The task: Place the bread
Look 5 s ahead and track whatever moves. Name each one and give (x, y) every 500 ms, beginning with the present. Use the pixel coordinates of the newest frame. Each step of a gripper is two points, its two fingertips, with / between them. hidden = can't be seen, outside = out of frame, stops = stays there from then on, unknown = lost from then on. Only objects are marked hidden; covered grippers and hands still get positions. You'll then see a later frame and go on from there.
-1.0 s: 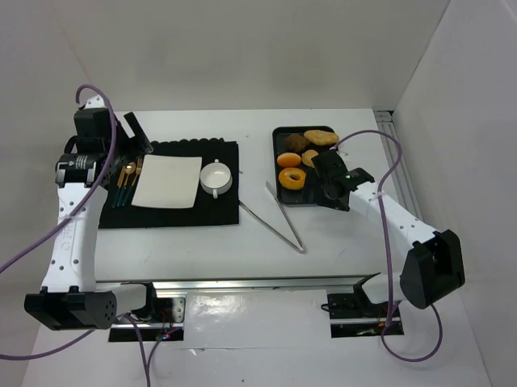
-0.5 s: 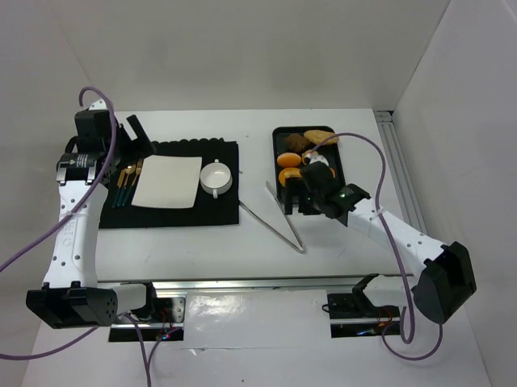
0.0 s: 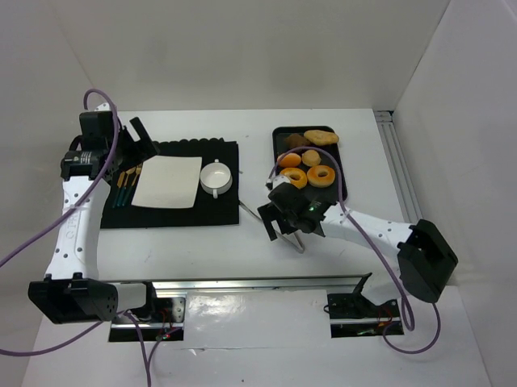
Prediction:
metal tongs: (276, 220) (276, 220) (276, 221) (269, 227) (269, 230) (276, 190) (318, 172) (339, 177) (340, 184) (338, 189) (335, 170)
golden bagel: (321, 176) (321, 176) (321, 176) (321, 176) (321, 176) (321, 176) (321, 176) (321, 176) (321, 176) (321, 176) (315, 150)
robot's right gripper: (271, 231)/(295, 220) (274, 237)/(296, 223) (269, 232)/(288, 220) (261, 235)/(281, 224) (261, 234)/(274, 228) (266, 196)/(273, 194) (318, 168)/(330, 171) (334, 175)/(348, 181) (333, 186)/(346, 193) (333, 190)/(340, 195) (341, 175)/(344, 177)

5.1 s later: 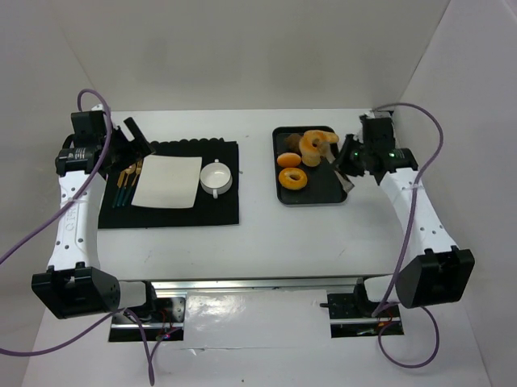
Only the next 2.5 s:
metal tongs: (334, 164) (222, 165) (193, 182) (219, 162) (262, 193) (265, 210)
golden bagel: (313, 143) (187, 155) (165, 180) stops
robot's left gripper: (129, 164)/(153, 149) (116, 164)/(139, 144) (114, 163)/(136, 142) (112, 163)/(135, 142) (114, 162)/(136, 141) (120, 161)/(142, 142)
robot's right gripper: (331, 167)/(334, 168) (203, 168)/(206, 167) (189, 187)/(200, 184) (221, 162)/(235, 159) (257, 198)/(273, 193) (255, 206)/(280, 199)

